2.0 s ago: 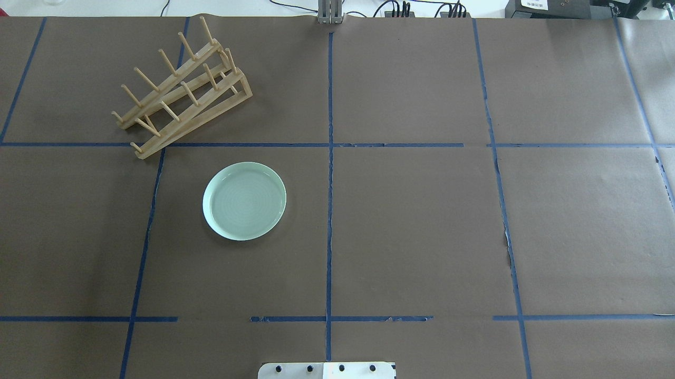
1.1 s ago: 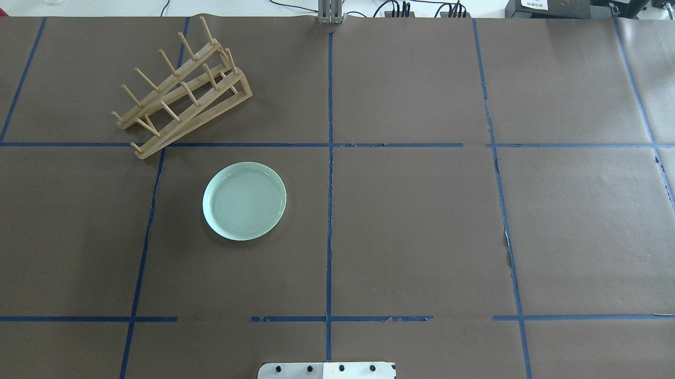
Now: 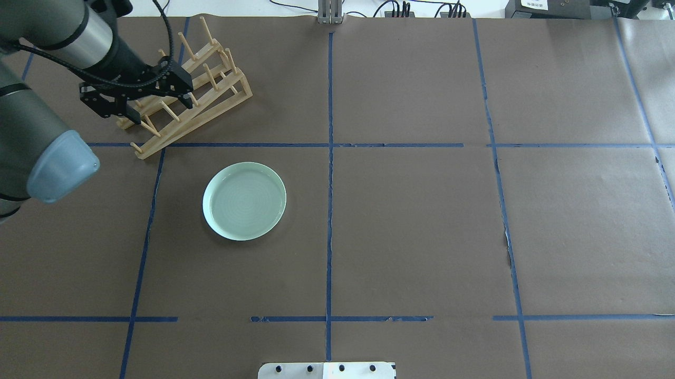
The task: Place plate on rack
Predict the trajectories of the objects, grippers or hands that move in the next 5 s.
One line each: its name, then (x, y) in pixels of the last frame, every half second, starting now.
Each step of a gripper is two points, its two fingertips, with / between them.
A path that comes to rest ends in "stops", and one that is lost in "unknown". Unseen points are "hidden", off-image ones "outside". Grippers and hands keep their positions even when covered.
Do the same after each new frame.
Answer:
pale green plate: (245, 201) (245, 201) (245, 201) (245, 201) (245, 201) (245, 201) (244, 202) (244, 205) (227, 187) (184, 135) (121, 78)
robot's left gripper: (139, 118)/(187, 105) (193, 139)/(241, 130) (235, 173)/(278, 166) (256, 190)/(296, 183) (260, 196)/(297, 191) (264, 203)/(297, 198) (272, 203)/(291, 200) (282, 201)/(284, 201) (271, 176)/(272, 176) (227, 119)/(229, 119) (168, 57)/(170, 57)

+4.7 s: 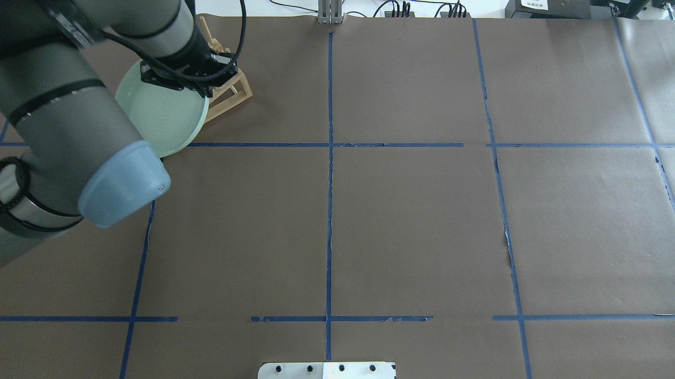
pale green plate: (161, 107) (85, 51) (88, 30) (98, 12) (113, 2) (144, 9) (175, 13) (192, 12) (198, 12) (202, 18) (202, 26)
robot's left gripper: (199, 84)/(201, 84) (133, 23)/(135, 23) outside outside outside outside outside outside outside outside outside

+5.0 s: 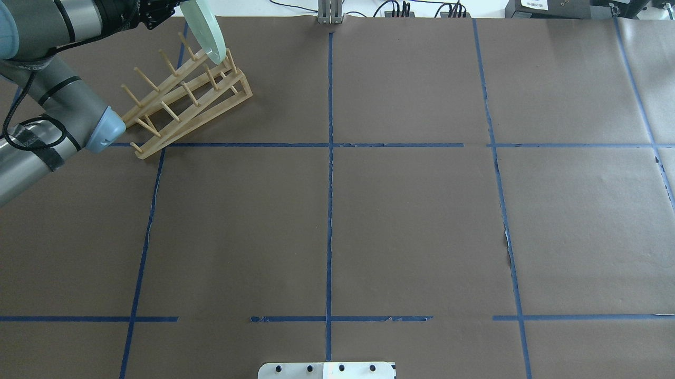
pale green plate: (202, 26) (204, 33) (208, 41) stops
robot's left gripper: outside outside (200, 7)/(201, 5) (190, 22)/outside (174, 28)/(191, 4) (120, 32)/(150, 20) (8, 5)/(50, 9) outside outside outside outside

